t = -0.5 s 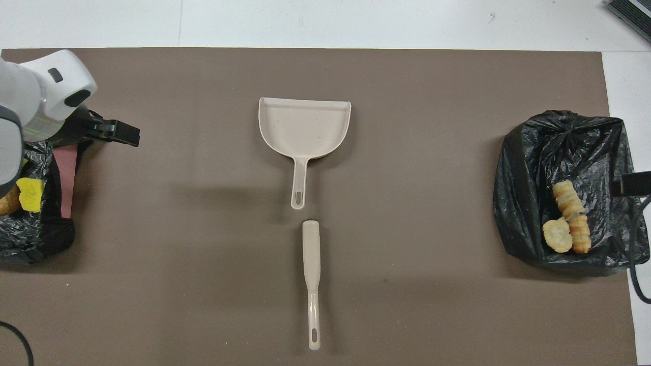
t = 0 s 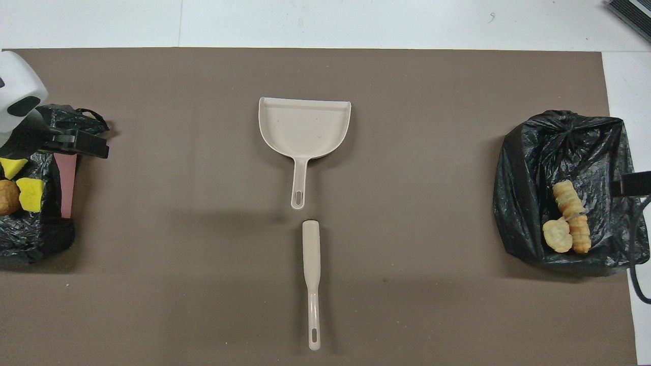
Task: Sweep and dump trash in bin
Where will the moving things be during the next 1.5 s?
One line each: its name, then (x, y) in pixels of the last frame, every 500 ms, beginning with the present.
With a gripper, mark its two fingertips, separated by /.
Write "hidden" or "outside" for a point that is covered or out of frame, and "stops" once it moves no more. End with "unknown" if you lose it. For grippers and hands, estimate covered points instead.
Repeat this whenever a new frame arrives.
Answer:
robot's left gripper: (102, 151)/(51, 146) (82, 167)/(25, 160) (81, 172)/(24, 167) (72, 169)/(13, 164)

